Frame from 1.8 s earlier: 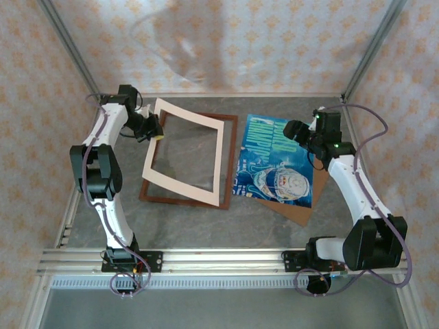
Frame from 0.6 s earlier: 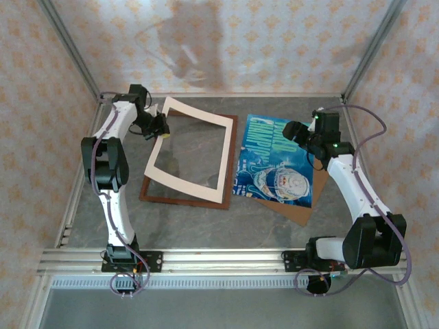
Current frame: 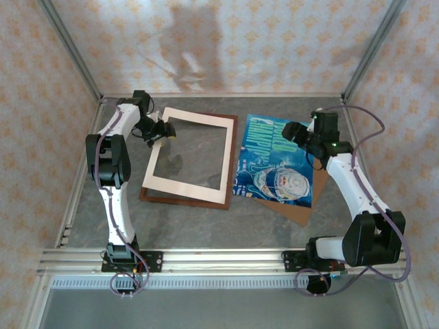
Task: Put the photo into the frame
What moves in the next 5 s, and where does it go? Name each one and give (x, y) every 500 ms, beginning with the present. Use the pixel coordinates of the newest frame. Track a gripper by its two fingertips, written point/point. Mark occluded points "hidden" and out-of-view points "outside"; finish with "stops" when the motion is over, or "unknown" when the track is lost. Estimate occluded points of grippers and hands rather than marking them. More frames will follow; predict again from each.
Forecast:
blue photo with white back: (276, 160) (276, 160) (276, 160) (276, 160) (276, 160) (276, 160) (276, 159) (276, 158) (276, 157) (278, 155) (279, 151)
robot's left gripper: (162, 145)/(174, 139) (149, 142)/(168, 136) (212, 140)/(231, 141) (245, 156)/(262, 161) (245, 156)/(262, 161) (246, 158)/(262, 163) (246, 158)/(262, 163) (246, 158)/(263, 163) (246, 158)/(263, 163) (248, 157)/(265, 162) (282, 154)/(302, 162)
robot's right gripper: (287, 131)/(303, 139) (286, 132)/(302, 141) (295, 141)/(316, 151) (299, 137)/(318, 145) (300, 123)/(318, 131) (301, 123)/(317, 132) (302, 123)/(316, 131) (300, 120)/(311, 128) (299, 125)/(307, 130) (308, 125)/(308, 126) (314, 113)/(315, 113)

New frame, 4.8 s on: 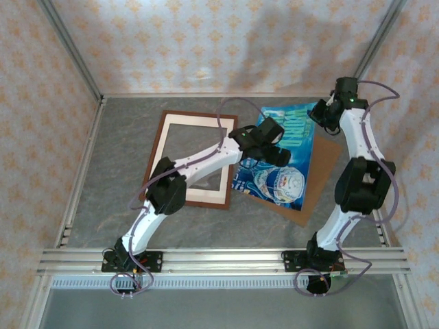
blue photo with white back: (279, 152) (279, 149) (280, 152) (281, 156) (265, 157) (236, 157) (208, 156) (196, 156) stops
robot's left gripper: (265, 152)/(284, 159) (285, 154)/(303, 162) (292, 160)/(303, 165) (299, 163)/(299, 163) (273, 139)/(273, 139) (194, 146)/(194, 146) (172, 149)/(172, 149) (168, 146)/(168, 146) (166, 146)/(166, 146) (167, 149)/(167, 149) (164, 147)/(171, 146)
robot's right gripper: (314, 118)/(314, 119) (312, 113)/(313, 114) (310, 114)/(311, 114) (308, 110)/(314, 115) (333, 56)/(348, 73) (315, 80)/(329, 96) (288, 105)/(303, 116) (276, 115)/(291, 125) stops

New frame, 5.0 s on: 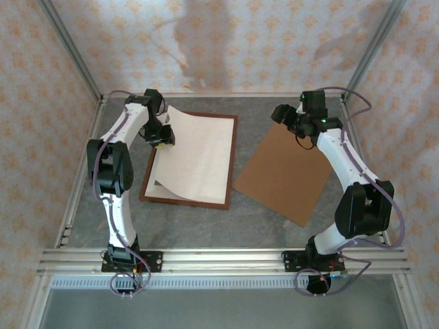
brown backing board: (289, 169) (289, 169) (289, 169) (289, 169) (289, 169) (288, 169) (287, 168) (285, 167) (285, 167) (284, 165) (283, 159)
robot's left gripper: (164, 147)/(171, 146) (155, 149)/(173, 146) (169, 140)/(188, 138) (241, 159)/(258, 164) (250, 160)/(267, 167) (250, 161)/(266, 169) (246, 158)/(263, 166) (245, 155)/(262, 163) (245, 158)/(263, 164) stops
robot's right gripper: (276, 115)/(291, 125) (274, 119)/(289, 129) (270, 137)/(289, 145) (315, 144)/(334, 159) (316, 159)/(334, 173) (312, 161)/(329, 174) (310, 158)/(326, 171) (309, 157)/(325, 170) (308, 157)/(324, 170) (310, 152)/(323, 164) (313, 136)/(324, 148)

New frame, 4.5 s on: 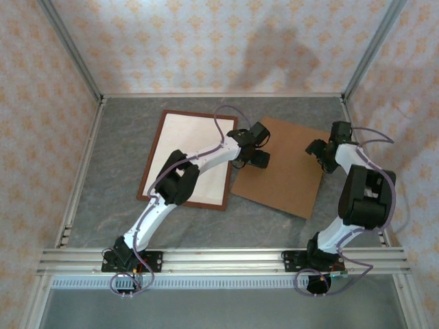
brown backing board: (284, 165) (283, 159) (282, 154) (281, 152) (280, 152) (278, 151) (281, 151) (285, 151) (279, 134) (258, 128) (257, 128)
robot's left gripper: (245, 159)/(263, 163) (245, 160)/(262, 161) (249, 165)/(266, 164) (252, 167)/(269, 165) (253, 167)/(269, 166) (253, 167)/(269, 166) (254, 167)/(270, 166) (254, 166)/(270, 165) (225, 141)/(242, 134) (162, 128)/(177, 115) (144, 148)/(160, 136)
robot's right gripper: (310, 152)/(323, 164) (313, 136)/(324, 147) (306, 115)/(316, 125) (295, 108)/(305, 117) (287, 106)/(297, 114) (283, 108)/(292, 113) (286, 124)/(294, 127) (303, 133)/(304, 133) (305, 118)/(306, 118) (287, 115)/(288, 115) (285, 115)/(286, 116)

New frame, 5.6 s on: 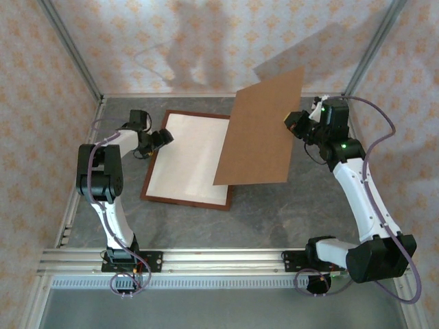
blue photo with white back: (194, 159) (237, 167) (237, 167) (237, 167) (236, 166) (235, 165) (235, 165) (235, 165) hidden hidden hidden
brown backing board: (261, 132) (263, 133) (241, 151) (237, 154) (235, 154) (234, 156) (235, 161) (235, 164) (235, 165) (235, 165) (232, 169)
dark wooden picture frame: (194, 159) (237, 167) (237, 167) (237, 167) (236, 166) (235, 165) (235, 165) (235, 165) (235, 165) (235, 165) (232, 169)
robot's left gripper: (155, 151)/(170, 141) (187, 161)/(200, 151) (167, 146)/(180, 134) (167, 147)/(180, 135) (168, 148)/(181, 136) (171, 149)/(184, 137) (175, 152)/(188, 141) (178, 155)/(191, 144) (183, 157)/(198, 148) (192, 156)/(207, 148) (193, 155)/(209, 147)
robot's right gripper: (287, 118)/(287, 119) (288, 119)/(288, 119) (267, 131)/(267, 131) (260, 135)/(261, 135) (258, 135)/(258, 135) (258, 139)/(259, 141) (256, 149)/(265, 155) (255, 150)/(271, 156) (262, 150)/(282, 155) (259, 148)/(278, 155) (257, 158)/(275, 167)

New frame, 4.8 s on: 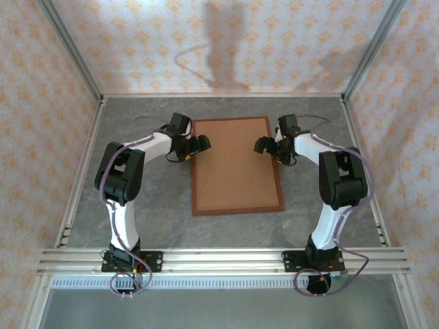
brown backing board: (235, 165) (229, 174) (228, 173) (228, 173) (227, 172) (227, 172) (227, 172) (227, 172) (227, 172) (227, 173) (228, 178)
dark wooden picture frame: (235, 165) (229, 174) (228, 173) (228, 173) (227, 172) (227, 172) (227, 172) (227, 172) (227, 172) (227, 173) (228, 178)
robot's left gripper: (192, 155)/(208, 148) (193, 152)/(209, 145) (170, 137)/(188, 130) (162, 170)/(181, 163) (160, 171)/(179, 164) (159, 171)/(178, 164) (158, 174)/(178, 167) (157, 178)/(177, 171) (170, 162)/(188, 156) (188, 151)/(204, 148) (190, 162)/(195, 161)
robot's right gripper: (257, 151)/(275, 159) (253, 169)/(271, 178) (257, 128)/(280, 132) (249, 133)/(268, 131) (248, 138)/(266, 135) (249, 138)/(266, 134) (250, 138)/(267, 134) (249, 142)/(265, 139) (264, 142)/(283, 145) (264, 153)/(281, 160) (263, 154)/(274, 159)

